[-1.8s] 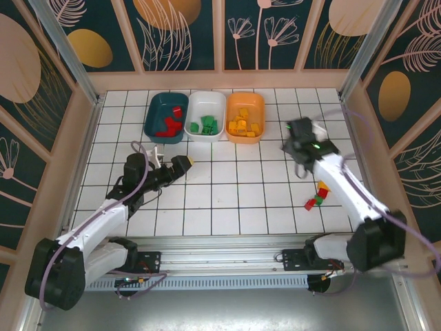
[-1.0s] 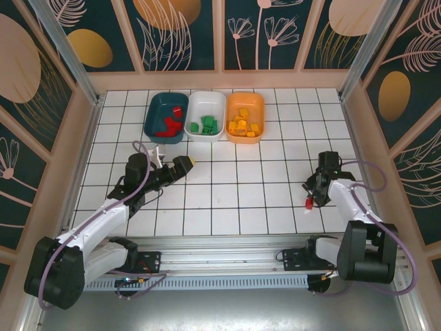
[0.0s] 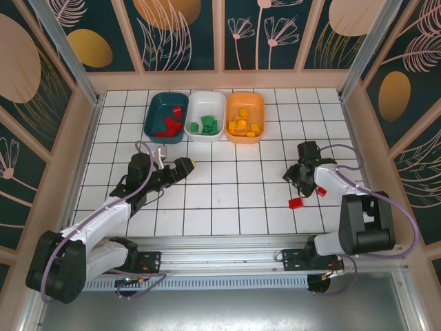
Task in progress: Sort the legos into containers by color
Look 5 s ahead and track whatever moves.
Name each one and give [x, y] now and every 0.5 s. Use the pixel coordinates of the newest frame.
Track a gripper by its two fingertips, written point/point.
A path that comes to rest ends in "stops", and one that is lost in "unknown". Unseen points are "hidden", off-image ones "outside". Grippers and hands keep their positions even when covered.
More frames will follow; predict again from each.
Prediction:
robot's left gripper: [182, 172]/[194, 164] [182, 173]/[194, 164] [181, 174]/[194, 165] [174, 172]/[189, 162] [157, 175]/[169, 160] [161, 170]/[172, 157] [184, 171]/[196, 163] [188, 173]/[200, 165] [187, 172]/[199, 164] [168, 162]/[182, 151] [143, 182]/[152, 163]
robot's right gripper: [289, 179]/[302, 189] [294, 180]/[307, 188] [298, 174]/[307, 180] [291, 164]/[297, 167] [208, 113]/[215, 114] [204, 114]/[220, 115] [290, 168]/[305, 180] [292, 195]/[306, 209] [292, 198]/[299, 206] [273, 176]/[279, 180] [195, 129]/[202, 130]

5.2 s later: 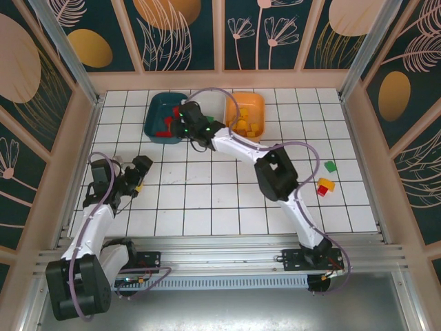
small red lego brick: [322, 191] [322, 191] hidden [322, 191] hidden hidden [318, 189] hidden hidden hidden [287, 161]
robot's left gripper: [143, 180]/[151, 162] [145, 175]/[153, 158] [160, 167]/[168, 153] [198, 176]/[210, 168] [199, 177]/[211, 169] [199, 178]/[211, 170] [199, 178]/[212, 170] [200, 179]/[213, 172] [200, 179]/[213, 172] [200, 180]/[213, 172] [197, 177]/[210, 169]
robot's right gripper: [174, 126]/[180, 126] [161, 122]/[176, 121] [233, 125]/[251, 129] [326, 171]/[339, 191] [310, 181]/[320, 197] [309, 180]/[319, 193] [317, 184]/[327, 198] [300, 176]/[309, 184] [303, 175]/[314, 184] [297, 165]/[307, 173] [294, 165]/[299, 168]

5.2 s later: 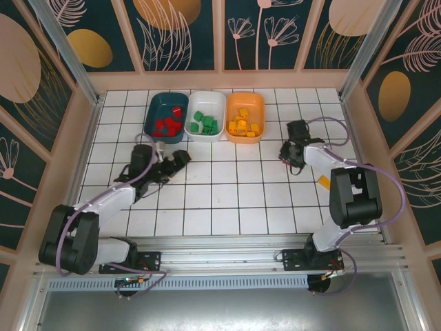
small red lego brick: [287, 161] hidden hidden hidden [167, 131] stops
robot's left gripper: [178, 169]/[191, 158] [149, 174]/[156, 156] [149, 171]/[156, 153] [149, 166]/[156, 149] [175, 161]/[186, 150] [204, 173]/[216, 165] [206, 173]/[218, 166] [206, 172]/[219, 165] [205, 170]/[218, 163] [202, 170]/[215, 163] [185, 161]/[199, 152]
robot's right gripper: [285, 157]/[291, 160] [187, 112]/[193, 112] [174, 122]/[179, 122] [170, 119]/[184, 119] [246, 113]/[265, 117] [326, 171]/[341, 190] [300, 165]/[314, 177] [301, 155]/[315, 165] [302, 164]/[316, 171] [309, 166]/[314, 168] [292, 148]/[295, 149]

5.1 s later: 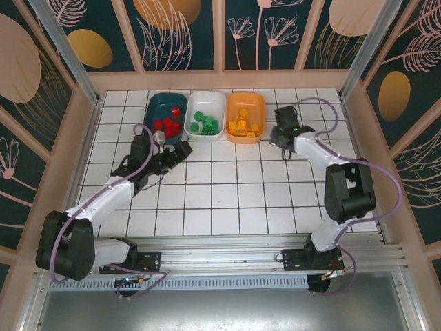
green lego brick: hidden hidden [330, 166] [328, 165] hidden hidden hidden hidden hidden [203, 126] [203, 126]
robot's left gripper: [177, 160]/[191, 149] [167, 165]/[181, 152] [179, 163]/[191, 152] [204, 173]/[217, 165] [204, 173]/[217, 166] [201, 170]/[215, 163] [176, 162]/[190, 151] [142, 172]/[150, 153] [141, 171]/[150, 152] [128, 147]/[141, 132] [125, 162]/[140, 148]
robot's right gripper: [280, 139]/[283, 139] [245, 124]/[254, 126] [286, 122]/[301, 128] [330, 154]/[343, 166] [306, 155]/[319, 164] [307, 154]/[319, 162] [307, 157]/[312, 160] [205, 115]/[211, 116] [191, 116]/[198, 117] [201, 120]/[218, 118] [271, 153]/[297, 156]

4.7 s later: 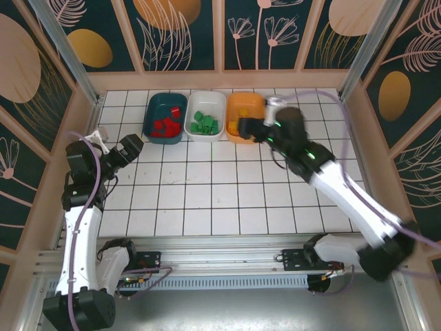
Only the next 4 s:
robot's left gripper: [124, 151]/[139, 138] [121, 158]/[137, 144] [122, 149]/[139, 141] [110, 159]/[132, 152] [114, 157]/[137, 152] [123, 150]/[147, 149] stops
robot's right gripper: [240, 121]/[262, 119] [282, 146]/[307, 151] [278, 134]/[302, 137] [286, 144]/[308, 147] [295, 145]/[317, 149] [300, 154]/[323, 158] [298, 149]/[321, 152] stops

